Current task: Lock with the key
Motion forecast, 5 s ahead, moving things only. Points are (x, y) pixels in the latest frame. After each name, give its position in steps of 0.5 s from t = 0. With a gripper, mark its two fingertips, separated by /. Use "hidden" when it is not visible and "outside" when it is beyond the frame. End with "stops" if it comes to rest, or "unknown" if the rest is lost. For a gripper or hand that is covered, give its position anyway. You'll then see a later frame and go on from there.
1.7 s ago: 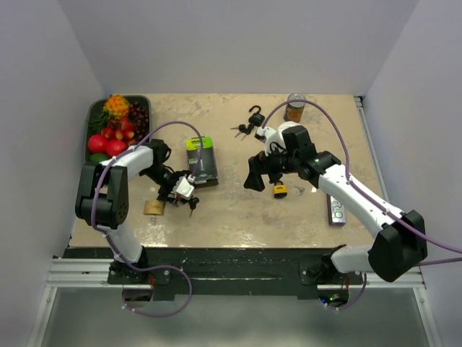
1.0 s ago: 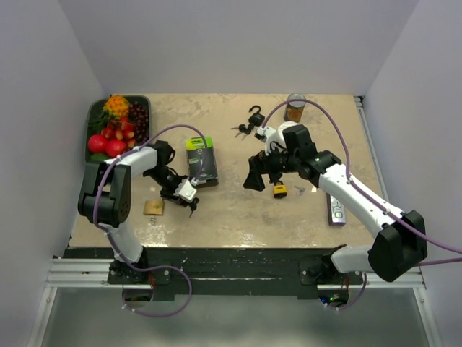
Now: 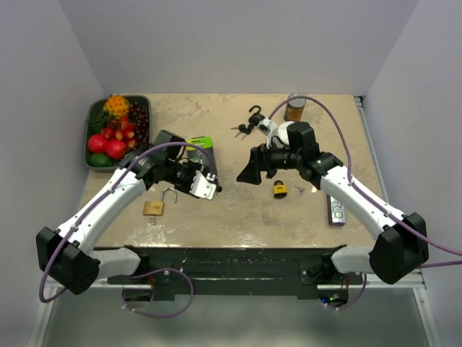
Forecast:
small black-headed keys: (219, 189) hidden hidden hidden hidden (254, 191) (253, 190) hidden hidden hidden hidden
robot's left gripper: (207, 176)/(203, 188) (229, 179)/(225, 191) (229, 177)/(226, 189) (229, 176)/(226, 189) (230, 170)/(226, 192) (209, 161)/(210, 188) (217, 175)/(216, 192) (224, 188)/(224, 189) (223, 192)/(222, 196) (222, 189)/(221, 196) (222, 184)/(221, 193)
robot's right gripper: (237, 179)/(249, 170) (225, 185)/(233, 179) (225, 192)/(230, 191) (226, 186)/(230, 187) (228, 189)/(230, 189) (236, 188)/(237, 185) (237, 188)/(237, 183) (238, 194)/(237, 188) stops

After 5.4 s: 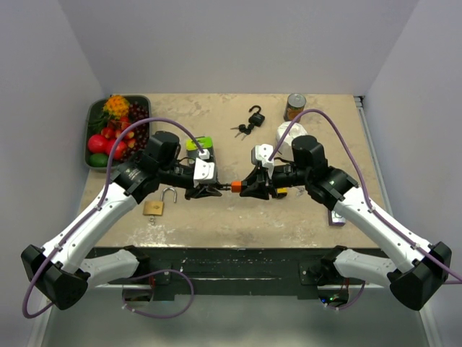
orange padlock: (233, 187) (234, 188) (233, 189) (230, 192) (228, 191) (227, 182) (224, 183) (223, 184) (218, 181) (215, 181) (214, 183)
small black-headed keys: hidden hidden hidden hidden hidden hidden (242, 187) (245, 188) (252, 189) (259, 192) (257, 195)
robot's left gripper: (223, 188)/(222, 194) (224, 190)/(224, 192) (227, 192)/(227, 193) (228, 202)/(228, 203) (223, 192)/(223, 193) (223, 184)/(223, 186) (218, 186)/(217, 187) (217, 187)/(217, 188) (209, 184)/(209, 186) stops
robot's right gripper: (240, 192)/(240, 185) (240, 194)/(240, 187) (239, 195)/(239, 188) (236, 205)/(235, 198) (233, 195)/(234, 188) (233, 188)/(234, 181) (242, 192)/(244, 180) (240, 185)/(240, 183) (256, 180)/(256, 180) (259, 187)/(260, 187) (255, 192)/(256, 192)

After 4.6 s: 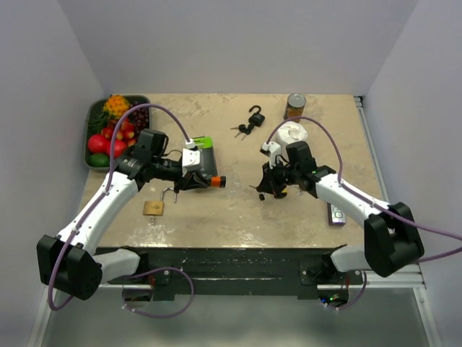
orange padlock: (214, 181) (214, 184) (215, 190) (219, 196) (223, 197) hidden hidden hidden hidden hidden (239, 192)
robot's left gripper: (208, 184)/(208, 185) (207, 186)/(207, 187) (207, 193)/(207, 194) (213, 201)/(213, 202) (217, 203)/(218, 204) (218, 204)/(218, 205) (216, 202)/(218, 203) (189, 150)/(202, 160) (185, 149)/(199, 156) stops
robot's right gripper: (258, 189)/(258, 189) (256, 192)/(256, 192) (248, 186)/(261, 180) (233, 200)/(238, 171) (226, 211)/(225, 185) (225, 209)/(224, 188) (225, 205)/(225, 191) (241, 188)/(251, 180) (236, 192)/(247, 190) (234, 194)/(246, 193) (227, 193)/(249, 191)

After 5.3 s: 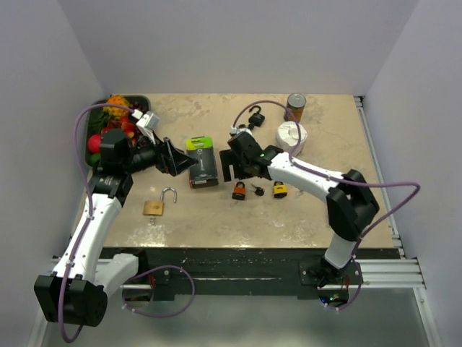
black padlock: (256, 116) hidden hidden hidden hidden (255, 116) (251, 119) (243, 127) (243, 130) stops
large bunch of black keys: (243, 130) (243, 130) (243, 130) (243, 130) (243, 130) (245, 131) (243, 132) (239, 139) (239, 143) (239, 146) (241, 147)
robot's left gripper: (183, 152)/(197, 159) (181, 143)/(196, 153) (181, 143)/(196, 152) (180, 146)/(195, 154) (178, 148)/(193, 156) (176, 145)/(192, 154) (176, 144)/(191, 153) stops
robot's right gripper: (227, 176)/(249, 172) (231, 117)/(255, 110) (238, 119)/(261, 119) (245, 117)/(266, 120) (248, 117)/(268, 121) (258, 114)/(264, 116) (251, 120)/(260, 122) (244, 129)/(253, 129) (237, 133)/(258, 130) (238, 138)/(257, 136) (241, 135)/(254, 134)

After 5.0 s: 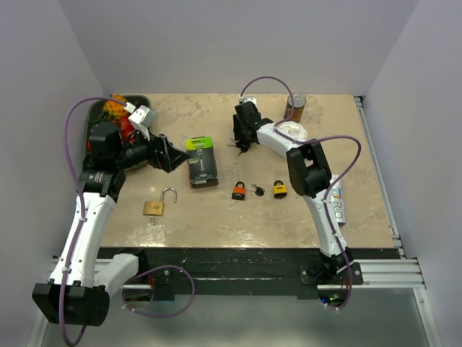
black padlock: (243, 134) (247, 110) (242, 134) (236, 171) (231, 202) (234, 203) (232, 202) (231, 200) (231, 198) (230, 197) (231, 192)
large bunch of black keys: (241, 147) (262, 133) hidden hidden hidden hidden hidden hidden hidden (260, 205) (255, 198)
robot's left gripper: (172, 144)/(189, 154) (174, 138)/(190, 151) (190, 155)/(195, 171) (210, 183)/(211, 198) (216, 188)/(215, 203) (211, 190)/(211, 206) (221, 197)/(221, 209) (223, 203)/(223, 208) (224, 203)/(224, 204) (223, 204)/(223, 205) (222, 196)/(221, 197)
robot's right gripper: (241, 135)/(254, 134) (245, 116)/(257, 109) (246, 140)/(251, 123) (238, 191)/(234, 171) (236, 197)/(230, 178) (242, 198)/(235, 180) (236, 200)/(230, 182) (234, 196)/(230, 177) (234, 196)/(230, 177) (234, 199)/(228, 167) (241, 197)/(239, 165)

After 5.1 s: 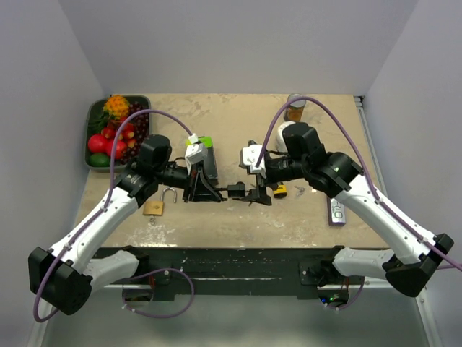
black padlock: (232, 191) (232, 190) (232, 190) (228, 192) (227, 192) (228, 191) (229, 191) (229, 193) (229, 194) (226, 191) (222, 184)
large bunch of black keys: (253, 197) hidden (258, 200) (253, 201) (254, 200) (252, 196) (250, 197) (252, 199) (253, 203) (251, 201) (245, 190)
robot's left gripper: (222, 196)/(222, 198) (222, 195)/(222, 196) (223, 193)/(223, 195) (218, 186)/(219, 195) (213, 192)/(214, 199) (214, 195)/(214, 197) (219, 196)/(219, 198) (223, 200)/(223, 201) (227, 200)/(227, 201) (218, 189)/(218, 190) (213, 190)/(213, 191)
robot's right gripper: (242, 199)/(239, 167) (239, 201)/(237, 180) (236, 196)/(236, 187) (232, 200)/(231, 192) (231, 199)/(231, 191) (231, 198)/(230, 190) (232, 199)/(231, 192) (231, 201)/(231, 194) (230, 206)/(230, 199) (227, 201)/(226, 187) (240, 189)/(240, 172)

